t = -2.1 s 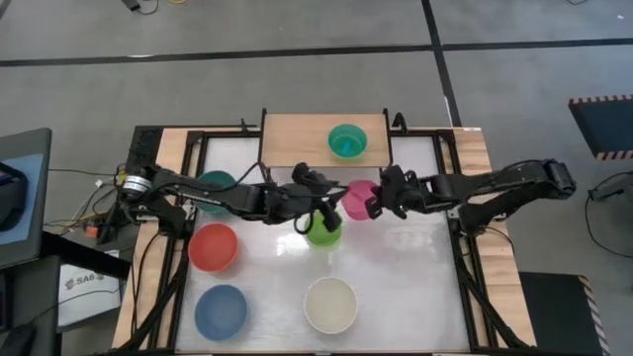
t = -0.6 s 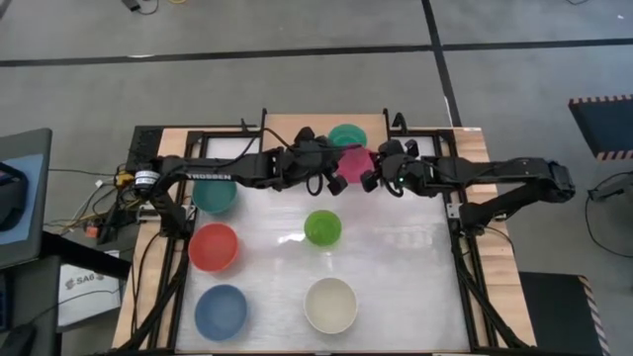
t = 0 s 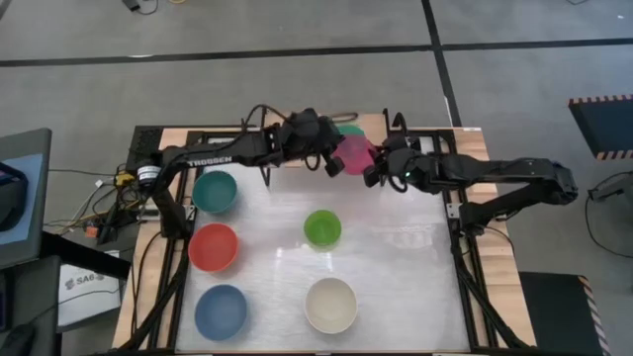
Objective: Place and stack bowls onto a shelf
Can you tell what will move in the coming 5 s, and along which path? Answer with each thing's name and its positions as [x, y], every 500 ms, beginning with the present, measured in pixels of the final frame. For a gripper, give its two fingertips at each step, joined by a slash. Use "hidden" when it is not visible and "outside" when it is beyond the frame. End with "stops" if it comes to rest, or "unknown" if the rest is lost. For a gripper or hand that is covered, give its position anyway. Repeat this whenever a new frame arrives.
small pink bowl: [354, 154] [338, 121] [345, 135] [344, 140] [342, 143] [349, 140] [358, 136] stops
small translucent teal bowl: [347, 141] [347, 141] [347, 141] [345, 143] [343, 146] [349, 143] [358, 139] stops
robot's left gripper: [344, 134]/[344, 134] [329, 109]/[329, 109] [339, 122]/[339, 122] [336, 121]/[339, 125] [317, 141]/[321, 148] [334, 144]/[338, 152] [329, 129]/[335, 136] [313, 137]/[320, 146] [317, 183]/[325, 194] [333, 198]/[340, 210] [305, 190]/[311, 203]
robot's right gripper: [369, 150]/[373, 147] [374, 131]/[385, 126] [375, 133]/[385, 129] [376, 134]/[386, 131] [380, 147]/[390, 143] [381, 160]/[391, 156] [379, 167]/[388, 162] [375, 184]/[383, 177] [362, 220]/[368, 212] [338, 234]/[346, 229] [336, 227]/[343, 224]

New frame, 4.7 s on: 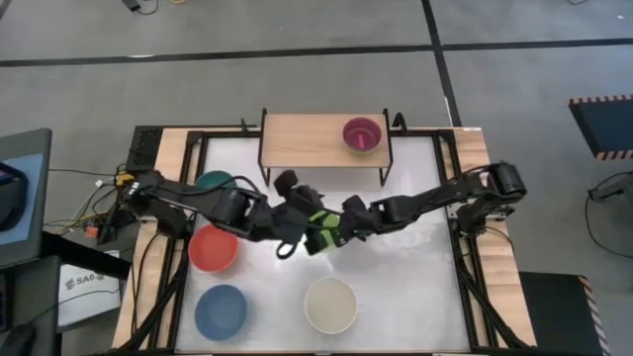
small lime green bowl: [323, 229] [325, 226] [325, 218] [325, 203] [327, 201] [328, 200] [332, 189] [354, 138] [361, 131] [362, 136] [361, 137]
robot's left gripper: [326, 194]/[332, 207] [300, 193]/[305, 204] [310, 199]/[313, 209] [316, 186]/[318, 191] [320, 176]/[322, 181] [322, 182]/[323, 190] [327, 174]/[327, 175] [347, 117]/[347, 117] [356, 116]/[356, 116] [356, 122]/[359, 125] [336, 98]/[344, 104]
robot's right gripper: [337, 231]/[345, 228] [337, 227]/[341, 225] [337, 210]/[338, 210] [340, 191]/[340, 191] [342, 187]/[342, 186] [339, 184]/[340, 184] [338, 183]/[341, 178] [372, 150]/[386, 142] [382, 160]/[395, 152] [383, 162]/[396, 154] [383, 130]/[396, 124]

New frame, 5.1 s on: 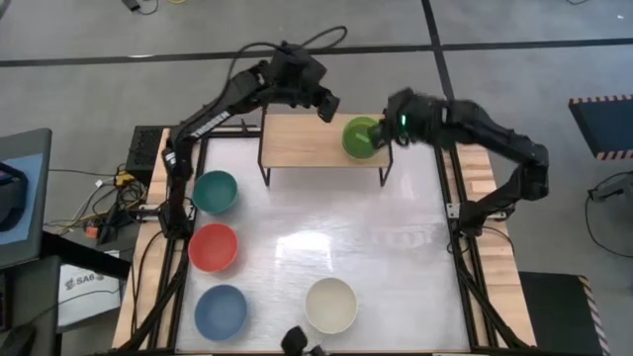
robot's left gripper: [332, 93]/[340, 100] [316, 106]/[322, 114] [307, 130]/[312, 137] [278, 156]/[283, 162] [274, 193]/[278, 200] [276, 204]/[279, 212] [285, 208]/[286, 217] [297, 204]/[298, 214] [299, 205]/[299, 215] [294, 208]/[294, 217] [294, 208]/[294, 217]
robot's right gripper: [379, 121]/[391, 115] [362, 112]/[365, 111] [367, 125]/[369, 125] [356, 147]/[357, 146] [340, 191]/[342, 189] [334, 236]/[336, 234] [337, 268]/[343, 257] [333, 280]/[337, 270] [339, 284]/[343, 276] [339, 291]/[342, 282] [340, 284]/[342, 280]

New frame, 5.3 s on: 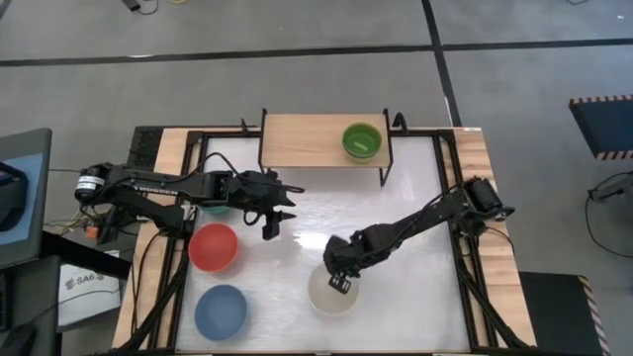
white bowl: [332, 289] [334, 234] [334, 212] [330, 207] [325, 193] [316, 164] [300, 129] [299, 133] stops
robot's left gripper: [296, 207]/[297, 216] [311, 195]/[313, 205] [325, 186]/[330, 200] [326, 186]/[326, 187] [324, 177]/[324, 177] [309, 136]/[309, 136] [288, 113]/[288, 113] [287, 118]/[287, 118] [285, 117]/[290, 119] [273, 92]/[282, 98] [244, 125]/[251, 132]
robot's right gripper: [341, 270]/[341, 270] [352, 218]/[352, 218] [352, 198]/[352, 198] [349, 195]/[350, 194] [342, 191]/[349, 185] [343, 177]/[356, 166] [343, 182]/[356, 171] [346, 183]/[359, 173] [346, 183]/[359, 173] [346, 183]/[359, 172] [346, 192]/[357, 181]

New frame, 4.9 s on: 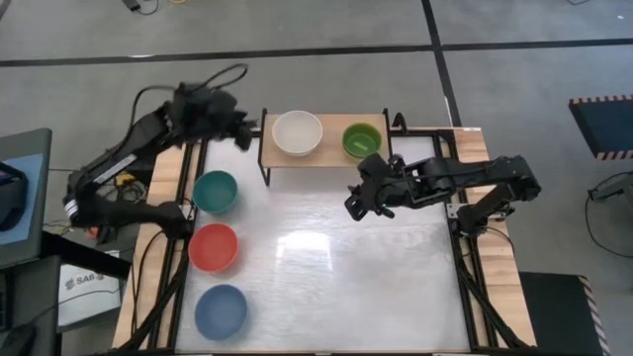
large dark teal bowl: [215, 192] [215, 192] [215, 192] [215, 192] [215, 192] [212, 191] [210, 189] [211, 188] [215, 184] [225, 173] [249, 147]
robot's left gripper: [249, 113]/[257, 120] [226, 159]/[232, 166] [219, 178]/[226, 185] [215, 188]/[222, 194] [197, 179]/[207, 182] [200, 179]/[210, 183] [199, 177]/[209, 181] [196, 169]/[206, 172] [202, 175]/[207, 177] [208, 171]/[208, 171] [214, 116]/[214, 116]
robot's right gripper: [349, 188]/[361, 177] [341, 191]/[352, 179] [339, 194]/[350, 182] [340, 196]/[351, 184] [338, 197]/[348, 186] [338, 199]/[349, 187] [341, 201]/[351, 189] [340, 193]/[351, 181] [340, 194]/[351, 183] [342, 196]/[353, 184] [347, 192]/[358, 180]

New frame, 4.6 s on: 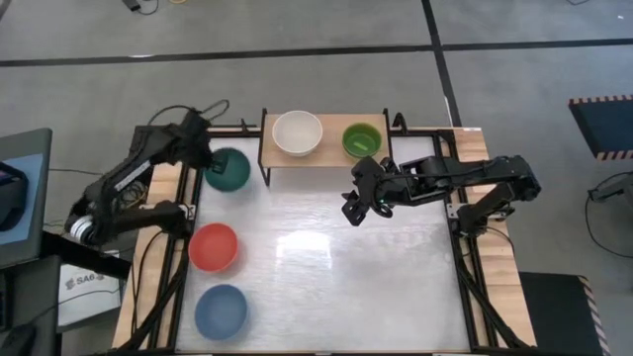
large dark teal bowl: [226, 170] [255, 141] [283, 112] [298, 125] [297, 128] stops
robot's left gripper: [210, 164]/[210, 164] [219, 109]/[219, 109] [263, 104]/[263, 104] [282, 114]/[282, 114] [276, 115]/[281, 118] [253, 121]/[261, 128] [250, 124]/[259, 130] [278, 99]/[284, 103] [282, 104]/[285, 106] [259, 132]/[261, 135] [216, 172]/[217, 174]
robot's right gripper: [343, 196]/[353, 184] [348, 191]/[358, 179] [361, 188]/[372, 176] [369, 194]/[381, 183] [372, 201]/[385, 190] [361, 197]/[373, 186] [338, 197]/[348, 185] [351, 215]/[362, 203] [355, 218]/[366, 207] [342, 200]/[353, 190] [276, 218]/[284, 209]

